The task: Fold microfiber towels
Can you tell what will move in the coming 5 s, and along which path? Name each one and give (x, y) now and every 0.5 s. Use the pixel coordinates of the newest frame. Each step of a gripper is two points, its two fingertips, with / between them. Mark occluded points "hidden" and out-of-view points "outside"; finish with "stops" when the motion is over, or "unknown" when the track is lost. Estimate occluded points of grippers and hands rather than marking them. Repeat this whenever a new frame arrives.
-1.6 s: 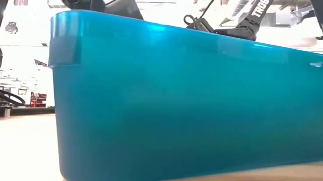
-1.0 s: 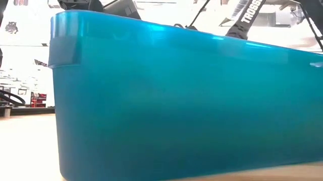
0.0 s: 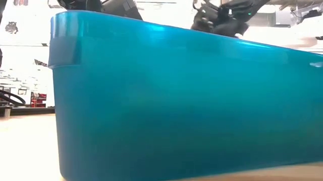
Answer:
teal plastic bin: (186, 98) (186, 98) (185, 98) (180, 97) (175, 96) (175, 96) (175, 96) (175, 96) (174, 96) (173, 96) (171, 96)
left gripper: (126, 94)/(135, 93) (128, 104)/(137, 103) (127, 114)/(137, 113) (131, 112)/(141, 111) (140, 104)/(150, 103) (138, 108)/(148, 106) (136, 111)/(146, 109) (137, 102)/(147, 100) (136, 93)/(147, 91) (131, 105)/(141, 104) (126, 113)/(136, 112)
right gripper: (197, 85)/(206, 87) (217, 96)/(226, 98) (230, 108)/(239, 109) (230, 115)/(239, 116) (229, 114)/(238, 115) (221, 110)/(230, 112) (207, 101)/(216, 102) (198, 96)/(207, 97) (195, 101)/(204, 103) (189, 105)/(199, 107) (184, 108)/(194, 109)

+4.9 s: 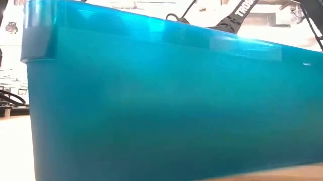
left gripper: (126, 115)/(136, 114) (126, 107)/(136, 106) (126, 100)/(136, 98) (127, 87)/(137, 86) (129, 94)/(139, 92) (117, 90)/(127, 88) (97, 109)/(107, 108) (100, 108)/(110, 107) (122, 91)/(132, 90) (98, 108)/(108, 107) (86, 111)/(96, 109)
right gripper: (184, 108)/(194, 110) (184, 106)/(194, 107) (184, 104)/(193, 105) (182, 100)/(191, 101) (181, 84)/(190, 85) (207, 90)/(216, 92) (207, 100)/(216, 102) (207, 100)/(216, 101) (207, 101)/(216, 102) (207, 101)/(216, 102) (202, 93)/(211, 95)

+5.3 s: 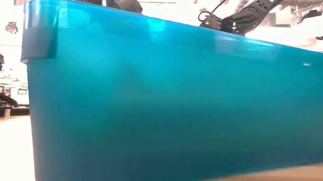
left gripper: (126, 90)/(136, 89) (126, 113)/(136, 112) (124, 116)/(134, 114) (127, 112)/(137, 111) (131, 109)/(141, 107) (131, 111)/(141, 109) (131, 114)/(141, 113) (129, 101)/(139, 100) (129, 88)/(139, 86) (130, 88)/(140, 86) (131, 100)/(141, 99)
right gripper: (202, 90)/(211, 92) (215, 106)/(224, 107) (230, 115)/(239, 116) (222, 107)/(231, 108) (214, 100)/(224, 101) (202, 104)/(212, 106) (189, 112)/(199, 113) (189, 115)/(199, 116) stops

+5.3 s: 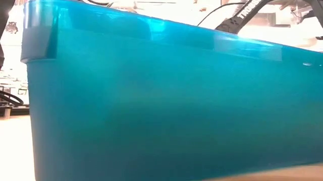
left gripper: (131, 111)/(141, 109) (133, 108)/(143, 106) (135, 105)/(145, 104) (135, 105)/(146, 104) (131, 116)/(141, 115) (136, 101)/(146, 99) (131, 116)/(141, 115) (131, 110)/(141, 109) (131, 105)/(141, 104) (128, 102)/(138, 101) (124, 101)/(134, 99)
right gripper: (184, 113)/(194, 115) (191, 114)/(201, 115) (197, 115)/(207, 116) (202, 116)/(212, 117) (202, 120)/(212, 121) (215, 113)/(225, 115) (232, 118)/(242, 119) (229, 119)/(239, 120) (226, 119)/(236, 120) (226, 119)/(236, 120) (230, 118)/(239, 119)

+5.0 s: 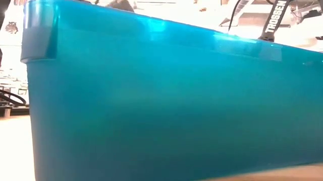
left gripper: (124, 101)/(134, 99) (127, 106)/(137, 105) (131, 111)/(141, 110) (133, 112)/(143, 111) (128, 96)/(138, 95) (119, 83)/(129, 81) (116, 96)/(126, 94) (111, 106)/(121, 105) (108, 112)/(119, 111) (113, 112)/(123, 110) (121, 107)/(131, 105)
right gripper: (230, 118)/(239, 119) (230, 118)/(239, 119) (230, 119)/(239, 120) (226, 115)/(235, 116) (210, 97)/(219, 99) (194, 85)/(203, 87) (174, 103)/(183, 105) (165, 110)/(174, 112) (160, 114)/(170, 115) (160, 108)/(172, 109) (165, 101)/(178, 103)

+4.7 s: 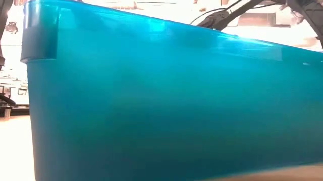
left gripper: (116, 111)/(126, 109) (124, 104)/(134, 103) (133, 99)/(143, 97) (137, 97)/(147, 95) (133, 101)/(143, 99) (132, 108)/(142, 106) (131, 106)/(141, 104) (130, 93)/(140, 92) (129, 90)/(139, 89) (129, 103)/(139, 102) (129, 111)/(139, 109)
right gripper: (161, 103)/(174, 105) (168, 100)/(180, 101) (171, 98)/(184, 100) (169, 98)/(182, 100) (171, 102)/(183, 103) (182, 111)/(193, 112) (191, 116)/(201, 117) (194, 116)/(204, 117) (194, 116)/(204, 117) (193, 114)/(203, 115) (192, 112)/(202, 113)

